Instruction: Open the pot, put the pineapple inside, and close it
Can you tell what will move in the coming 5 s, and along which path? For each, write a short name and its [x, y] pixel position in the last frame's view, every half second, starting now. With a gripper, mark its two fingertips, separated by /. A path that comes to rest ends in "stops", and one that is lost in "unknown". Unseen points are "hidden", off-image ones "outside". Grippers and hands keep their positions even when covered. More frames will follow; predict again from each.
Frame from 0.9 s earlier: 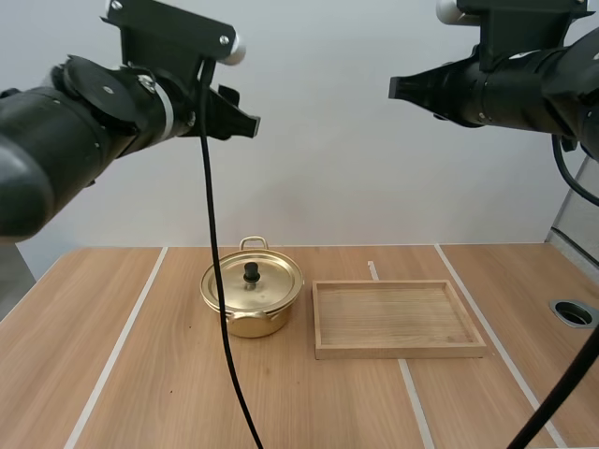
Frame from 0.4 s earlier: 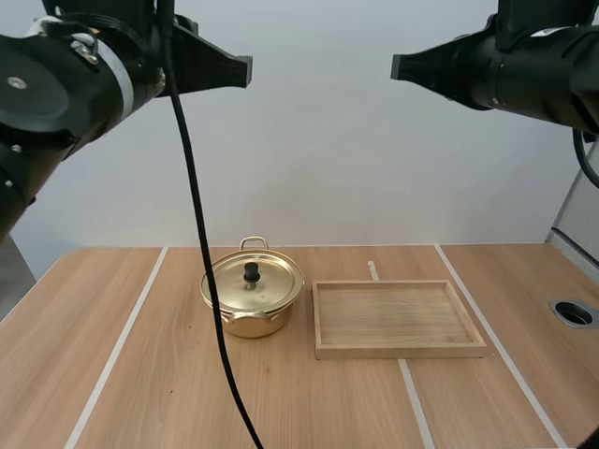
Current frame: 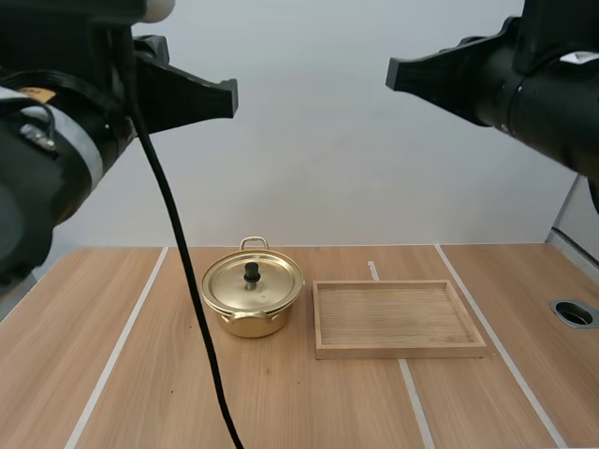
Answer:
robot's left gripper: [157, 51]/[157, 51] [155, 164]/[155, 164] [135, 201]/[135, 201] [137, 206]/[137, 206] [163, 293]/[163, 293] [166, 305]/[166, 305] stops
robot's right gripper: [442, 65]/[442, 65] [420, 165]/[420, 165] [397, 201]/[397, 201] [396, 202]/[396, 202] [402, 255]/[402, 255] [400, 277]/[400, 277] [439, 308]/[439, 308] [424, 340]/[424, 340] stops

